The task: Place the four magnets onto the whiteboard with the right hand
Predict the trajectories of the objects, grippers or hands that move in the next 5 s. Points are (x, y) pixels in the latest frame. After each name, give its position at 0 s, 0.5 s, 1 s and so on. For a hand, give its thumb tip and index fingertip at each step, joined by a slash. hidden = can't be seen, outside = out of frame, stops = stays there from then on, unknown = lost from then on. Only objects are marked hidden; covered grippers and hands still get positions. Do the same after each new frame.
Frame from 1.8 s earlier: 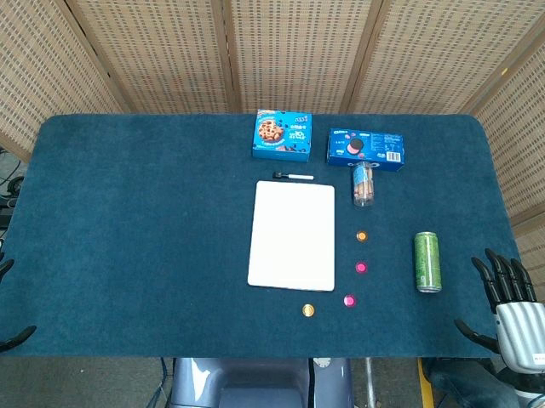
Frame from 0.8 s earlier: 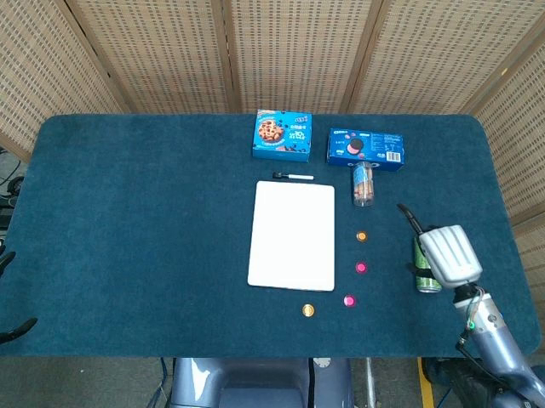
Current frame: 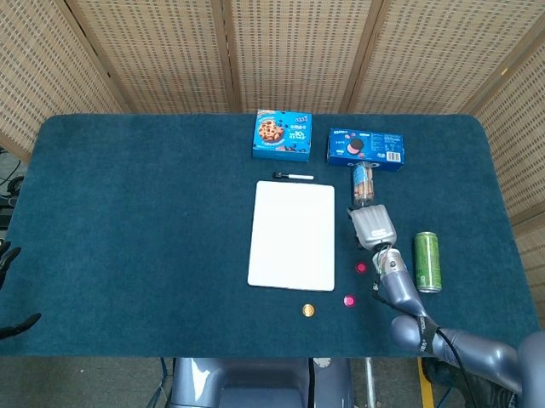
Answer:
orange round magnet: hidden (361, 236) (361, 236) hidden hidden hidden hidden hidden (270, 238) stops
right robot hand: (358, 243)/(349, 212) (359, 242)/(354, 217) (360, 241)/(356, 224) (361, 242)/(357, 229) (363, 242)/(359, 229) (318, 237)/(313, 224) (281, 236)/(273, 220) (282, 247)/(271, 219) (350, 263)/(339, 231) (366, 277)/(357, 250) (360, 275)/(352, 253)

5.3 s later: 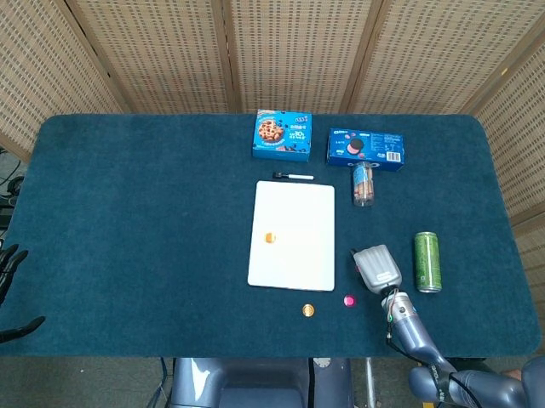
pink round magnet: (361, 267) (361, 267) (359, 267) (340, 252) (308, 225) stops
right robot hand: (360, 275)/(353, 255) (361, 274)/(356, 258) (360, 273)/(355, 258) (342, 259)/(335, 242) (315, 236)/(307, 212) (333, 250)/(323, 215) (369, 291)/(361, 263) (356, 307)/(348, 282) (351, 309)/(341, 286) stops

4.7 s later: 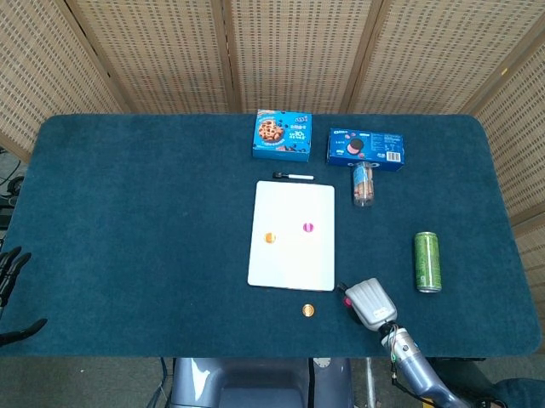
pink round magnet: (349, 300) (349, 300) (349, 300) (343, 289) (329, 268) (309, 249) (303, 244) stops
right robot hand: (349, 309)/(341, 289) (350, 308)/(342, 290) (350, 307)/(344, 292) (344, 297)/(338, 280) (330, 277)/(324, 258) (311, 257)/(304, 237) (307, 258)/(299, 232) (316, 294)/(305, 267) (317, 317)/(305, 293) (312, 318)/(302, 297) (312, 318)/(302, 298)

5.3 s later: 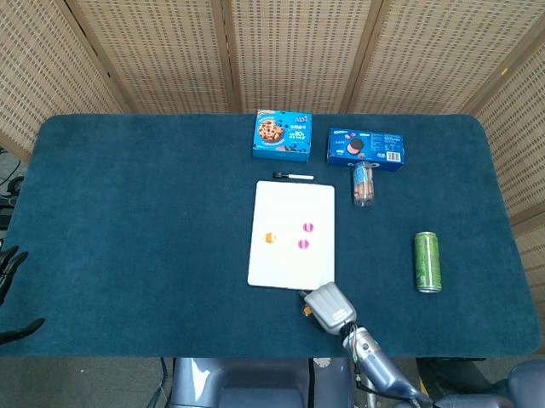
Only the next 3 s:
orange round magnet: (308, 310) (308, 314) (303, 307) (287, 280) (274, 259) (270, 258) hidden
right robot hand: (312, 318)/(302, 298) (312, 321)/(302, 303) (307, 314)/(299, 295) (292, 288)/(282, 268) (278, 266)/(269, 248) (273, 264)/(265, 247) (272, 263)/(264, 247)

